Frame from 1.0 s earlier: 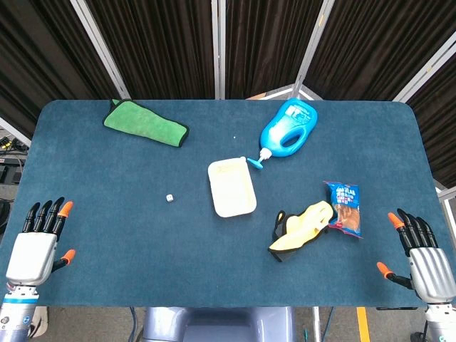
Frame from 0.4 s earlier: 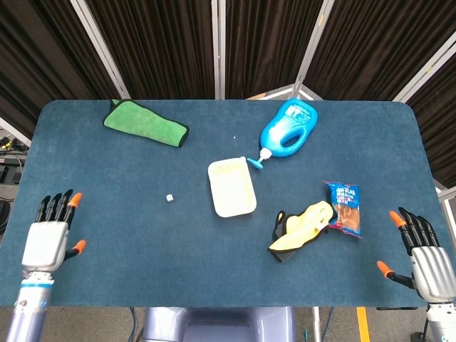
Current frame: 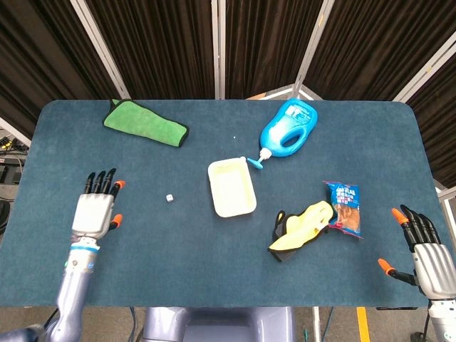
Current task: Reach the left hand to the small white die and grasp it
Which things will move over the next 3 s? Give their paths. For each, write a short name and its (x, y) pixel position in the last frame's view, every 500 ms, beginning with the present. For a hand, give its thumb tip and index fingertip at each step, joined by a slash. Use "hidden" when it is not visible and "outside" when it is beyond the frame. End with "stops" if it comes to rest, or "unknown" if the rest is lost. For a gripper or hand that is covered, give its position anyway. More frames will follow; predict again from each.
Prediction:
left robot hand: (120, 215)/(123, 182) (157, 207)/(161, 182) (169, 202)/(172, 183) (170, 201)/(174, 188) (171, 200)/(174, 191) stops
right robot hand: (379, 260)/(393, 209) (383, 259)/(398, 207) (384, 259)/(400, 207) (384, 258)/(400, 207) (383, 259)/(398, 208) (384, 259)/(401, 207) (386, 259)/(403, 207)

